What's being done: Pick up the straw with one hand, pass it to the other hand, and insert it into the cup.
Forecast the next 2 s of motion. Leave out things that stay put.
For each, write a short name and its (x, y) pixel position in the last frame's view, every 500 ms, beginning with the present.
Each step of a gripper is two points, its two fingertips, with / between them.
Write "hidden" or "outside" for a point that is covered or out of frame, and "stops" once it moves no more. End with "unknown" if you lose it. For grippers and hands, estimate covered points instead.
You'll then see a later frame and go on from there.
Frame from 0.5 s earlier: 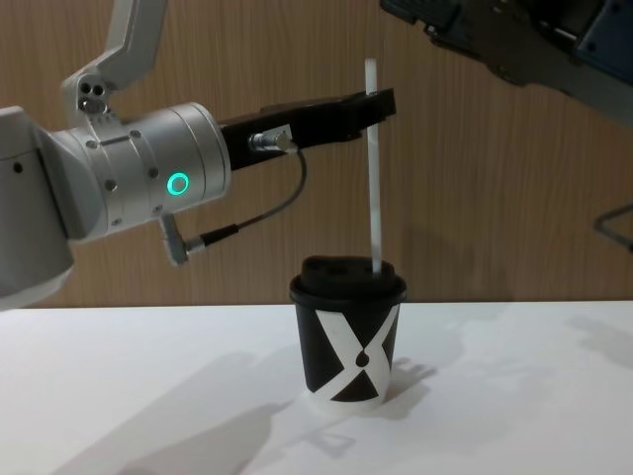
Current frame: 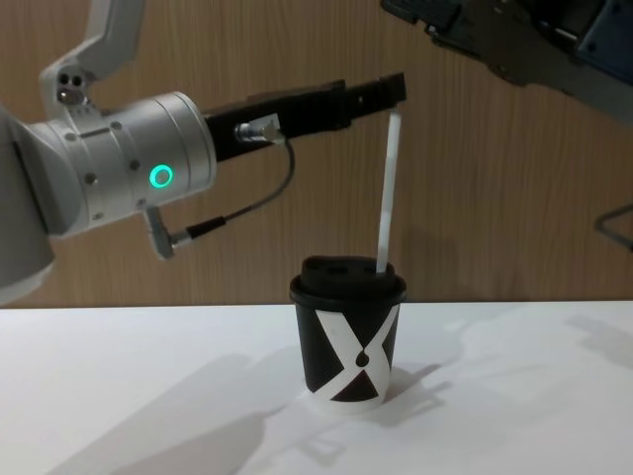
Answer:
left gripper: (404, 86)/(344, 92) (383, 70)/(309, 75) (360, 58)/(275, 63) (347, 72)/(261, 76) (344, 87)/(258, 89)
right gripper: (384, 0)/(387, 2) (378, 18)/(383, 21) (379, 46)/(386, 50) (412, 90)/(418, 93) (438, 113)/(444, 116)

